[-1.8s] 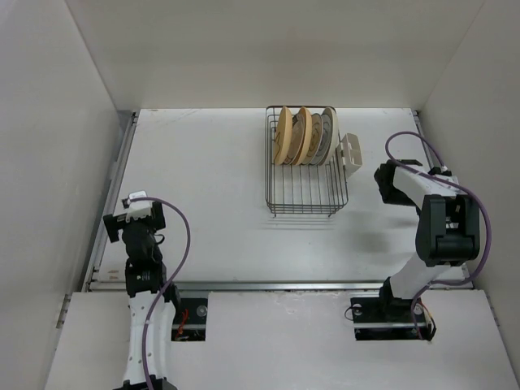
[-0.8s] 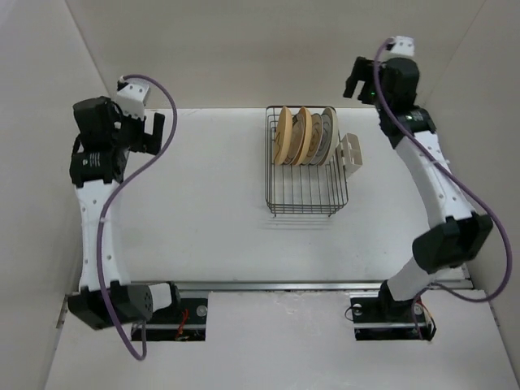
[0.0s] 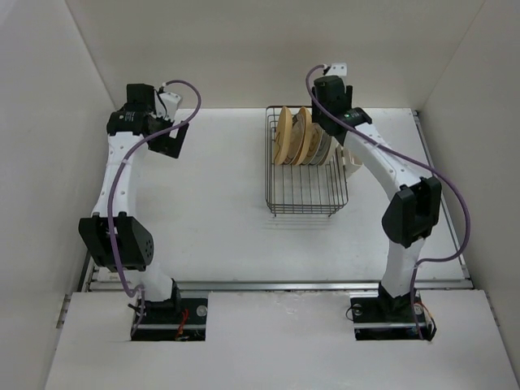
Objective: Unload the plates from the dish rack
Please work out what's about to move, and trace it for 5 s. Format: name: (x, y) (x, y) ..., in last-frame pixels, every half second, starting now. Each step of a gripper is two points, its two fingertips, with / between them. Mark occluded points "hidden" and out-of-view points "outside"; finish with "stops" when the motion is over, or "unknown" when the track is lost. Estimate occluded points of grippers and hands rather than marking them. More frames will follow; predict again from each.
cream plate: (327, 136) (327, 136) (327, 136) (327, 136) (329, 135) (349, 104) (354, 71) (291, 95) (234, 152) (226, 157) (216, 172)
robot's left gripper: (146, 142)/(176, 153) (155, 145)/(183, 154) (158, 147)/(185, 156) (158, 148)/(186, 156) (158, 148)/(186, 156) (159, 148)/(187, 156) (180, 141)/(206, 147) (203, 138)/(225, 142) (195, 151)/(211, 150) (201, 158)/(203, 158) (188, 173)/(190, 173)
robot's right gripper: (322, 111)/(341, 111) (329, 95)/(345, 95) (328, 111)/(339, 111) (338, 120)/(341, 120) (345, 116)/(346, 115) (364, 89)/(365, 89) (390, 64)/(390, 64) (310, 73)/(310, 73) (255, 135)/(255, 135) (248, 137)/(249, 136) (272, 107)/(294, 106)

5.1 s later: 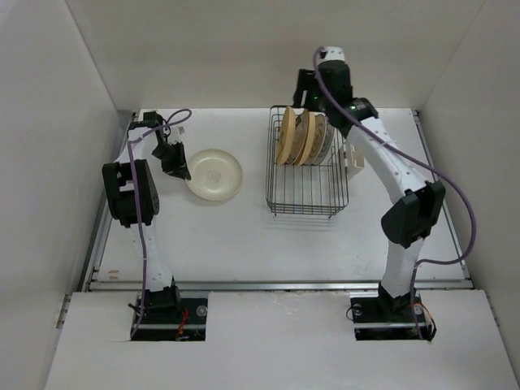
cream plate: (214, 175) (195, 167) stops
white plate with thin dark rim: (323, 140) (323, 140) (323, 140) (340, 114) (304, 103) (234, 202) (222, 228) stops
white plate with thin dark rim: (314, 139) (314, 139) (314, 139) (314, 139) (314, 139) (314, 139) (314, 139) (314, 139) (314, 139) (316, 139) (325, 127)
robot's left gripper: (189, 178)/(191, 177) (172, 176)/(174, 175) (165, 183)/(183, 175) (140, 154)/(165, 148) (126, 161)/(156, 157) (113, 185)/(142, 175) (116, 184)/(145, 174) (116, 179)/(145, 169) (113, 176)/(144, 168) stops
robot's right gripper: (296, 97)/(317, 98) (331, 121)/(347, 126) (333, 138)/(334, 138) (343, 117)/(344, 117) (339, 95)/(339, 95) (230, 206)/(230, 206) (227, 215)/(236, 209) (235, 147)/(260, 136) (322, 107)/(344, 112) (326, 135)/(326, 135) (340, 120)/(340, 120)

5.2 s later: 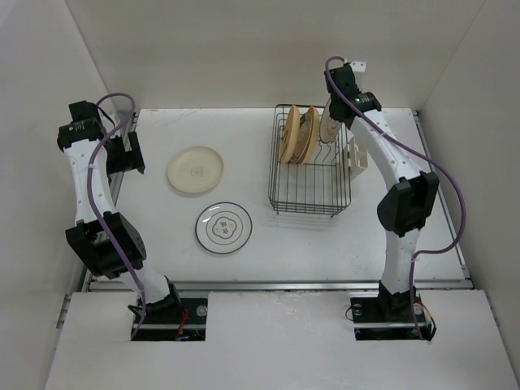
white plate with thin dark rim: (330, 119) (301, 148) (232, 202) (225, 227) stops
yellow plate: (308, 135) (308, 135) (308, 135) (308, 135) (308, 135) (308, 135) (308, 135) (308, 135) (309, 135) (311, 129) (314, 114)
robot's left gripper: (112, 179)/(143, 171) (111, 179)/(142, 171) (114, 188)/(146, 180) (113, 191)/(145, 183) (113, 191)/(145, 183) (113, 187)/(145, 180) (112, 184)/(144, 177) (112, 185)/(144, 177) stops
robot's right gripper: (347, 113)/(347, 113) (343, 100)/(343, 100) (245, 191)/(245, 191) (228, 214)/(243, 202) (240, 150)/(265, 142) (313, 97)/(331, 100) (320, 110)/(330, 112) (316, 115)/(329, 117) (315, 123)/(322, 124) (320, 123)/(324, 123) (336, 103)/(339, 102)

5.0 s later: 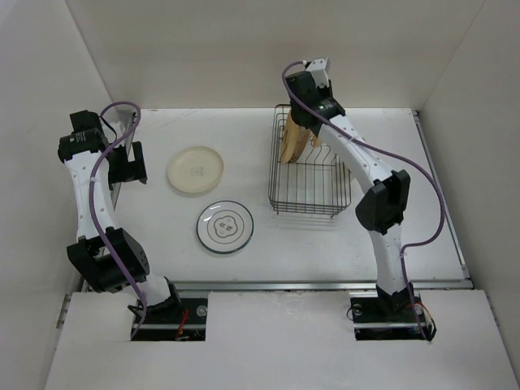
yellow plate: (314, 115) (319, 94) (215, 178) (206, 176) (199, 167) (193, 164) (195, 167) stops
white plate with green patterned border: (301, 137) (301, 137) (301, 137) (301, 137) (301, 137) (301, 137) (301, 137) (301, 137) (302, 135) (312, 118) (300, 122)
robot's left gripper: (113, 187)/(145, 181) (131, 181)/(160, 177) (166, 160)/(189, 160) (188, 173)/(192, 173) (176, 167)/(178, 167) (170, 170)/(174, 168) (154, 178)/(172, 172) (142, 171)/(163, 166) (142, 185)/(163, 180) (138, 180)/(160, 176) (137, 189)/(161, 185)
robot's right gripper: (334, 105)/(337, 105) (340, 71)/(343, 71) (225, 155)/(226, 154) (218, 162)/(219, 162) (221, 141)/(237, 136) (267, 87)/(291, 88) (303, 105)/(322, 110) (303, 126)/(318, 129) (314, 128)/(315, 128) (332, 108)/(332, 109) (330, 100)/(330, 100)

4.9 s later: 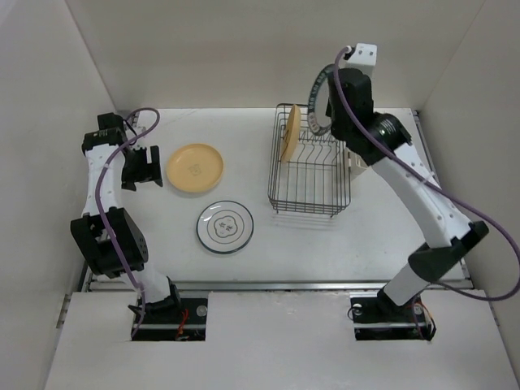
white plate with green patterned border: (323, 100) (224, 198) (223, 223) (224, 225) (224, 226) (222, 227) (221, 230) stops
yellow plate: (290, 132) (290, 132) (290, 132) (290, 132) (290, 132) (290, 132) (290, 132) (290, 132) (290, 129) (291, 118) (262, 110)
robot's left gripper: (137, 188)/(161, 184) (137, 189)/(161, 184) (136, 189)/(161, 184) (136, 189)/(161, 185) (136, 190)/(161, 185) (137, 190)/(162, 185) (137, 190)/(162, 185) (137, 190)/(162, 186) (136, 189)/(161, 185) (135, 185)/(160, 180) (157, 174)/(183, 173)
robot's right gripper: (342, 95)/(343, 95) (234, 180)/(235, 180) (226, 206)/(237, 198) (228, 190)/(242, 179) (243, 192)/(253, 185) (245, 203)/(255, 196) (248, 189)/(262, 180) (278, 104)/(308, 105) (290, 127)/(296, 127) (301, 109)/(305, 109) (292, 94)/(296, 93)

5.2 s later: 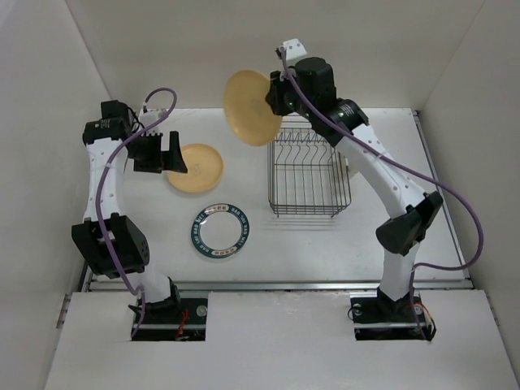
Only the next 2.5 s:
yellow plate: (253, 107) (204, 185) (205, 182) (189, 162) (193, 167) (195, 167)
robot's left gripper: (162, 171)/(188, 170) (170, 175)/(190, 175) (180, 178)/(183, 177) (164, 169)/(167, 167) (162, 172)/(180, 167) (125, 168)/(156, 163)
robot's right gripper: (266, 99)/(270, 97) (214, 173)/(216, 172) (213, 168)/(216, 168) (228, 143)/(246, 142) (243, 139)/(262, 138) (322, 113)/(349, 122)

